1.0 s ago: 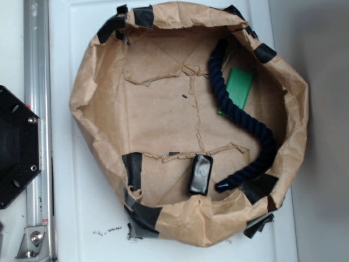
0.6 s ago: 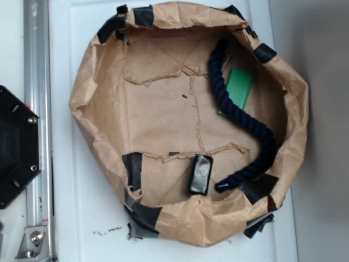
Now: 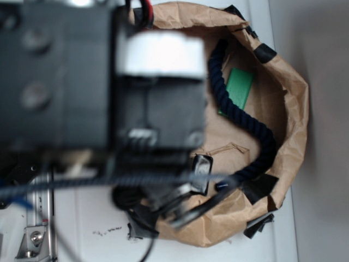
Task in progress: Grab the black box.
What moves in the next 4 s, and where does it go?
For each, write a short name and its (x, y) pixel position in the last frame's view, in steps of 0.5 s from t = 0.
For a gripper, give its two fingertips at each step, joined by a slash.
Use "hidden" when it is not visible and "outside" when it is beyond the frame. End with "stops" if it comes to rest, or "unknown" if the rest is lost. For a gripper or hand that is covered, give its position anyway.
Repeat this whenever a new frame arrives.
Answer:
black box: (200, 175) (200, 175) (200, 175) (200, 175) hidden hidden hidden hidden (145, 102)
robot gripper: (177, 210)/(155, 123) (205, 185)/(179, 112) (202, 183)/(176, 112) (201, 171)/(177, 110) (228, 191)/(205, 126) (251, 205)/(225, 142) (248, 202)/(219, 139) (223, 162)/(197, 93) (203, 102)/(181, 28)

